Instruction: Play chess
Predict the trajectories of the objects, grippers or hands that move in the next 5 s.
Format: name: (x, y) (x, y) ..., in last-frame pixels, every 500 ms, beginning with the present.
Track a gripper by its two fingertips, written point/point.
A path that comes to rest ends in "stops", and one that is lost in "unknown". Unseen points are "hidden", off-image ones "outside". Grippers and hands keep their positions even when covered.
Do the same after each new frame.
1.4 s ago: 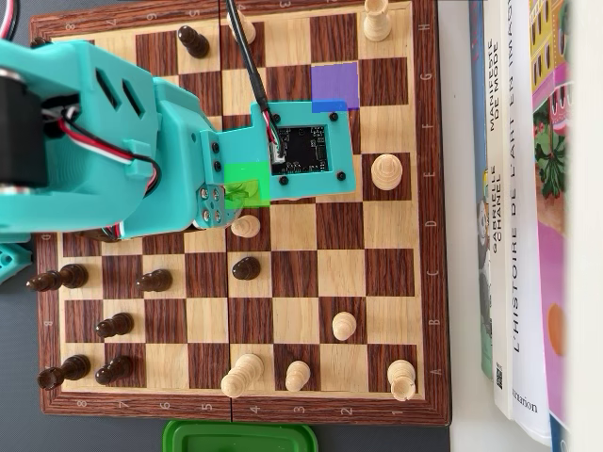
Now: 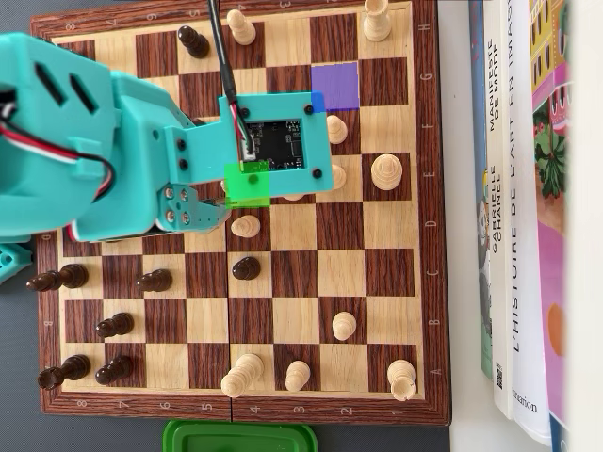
gripper: (223, 169)/(225, 187) (204, 175)/(204, 195) (148, 199)/(148, 220) (136, 205)/(136, 226) (163, 204)/(163, 226) (166, 193)/(166, 217) (150, 187)/(149, 214) (63, 174)/(61, 209) outside outside outside

